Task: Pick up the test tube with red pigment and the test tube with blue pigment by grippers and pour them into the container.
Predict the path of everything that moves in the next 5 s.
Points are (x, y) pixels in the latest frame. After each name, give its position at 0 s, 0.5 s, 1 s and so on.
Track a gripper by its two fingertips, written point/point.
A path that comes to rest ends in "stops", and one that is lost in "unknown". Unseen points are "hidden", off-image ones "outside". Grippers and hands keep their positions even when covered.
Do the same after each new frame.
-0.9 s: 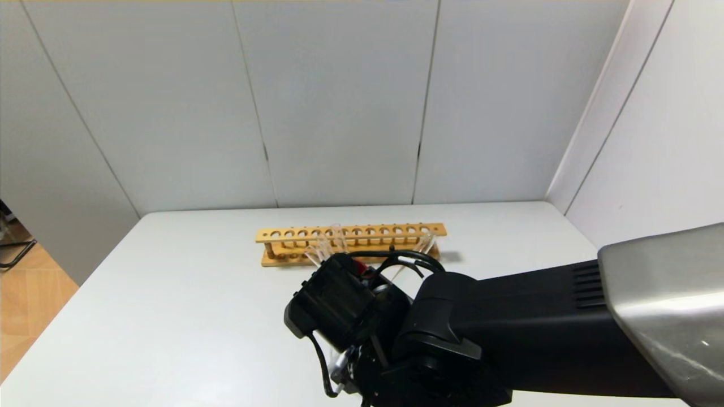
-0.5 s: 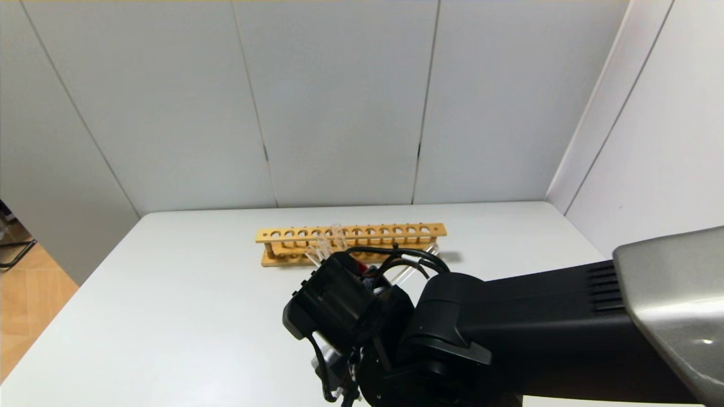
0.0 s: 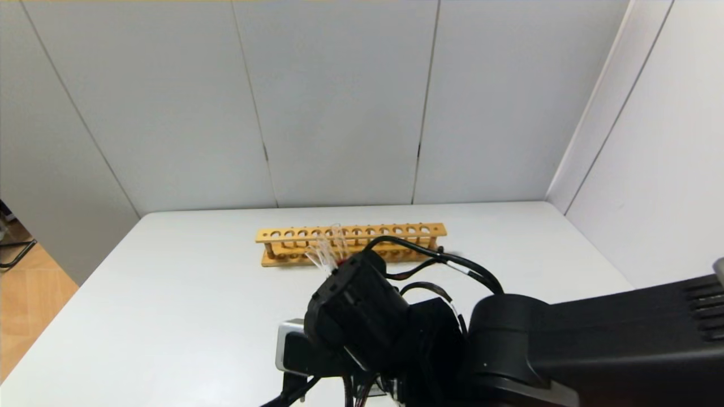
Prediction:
clear glass test tube: hidden (366, 253) (391, 208) (384, 219) (373, 237) (363, 254) (357, 265) stops
black robot gripper: (369, 301)/(374, 313) (353, 247)/(368, 242) (379, 190)/(397, 186) (376, 204)/(393, 202) (367, 222)/(383, 220) (358, 240)/(373, 238) (354, 250)/(371, 247) (349, 246)/(383, 241) (406, 167)/(454, 158) (443, 114)/(501, 103) outside

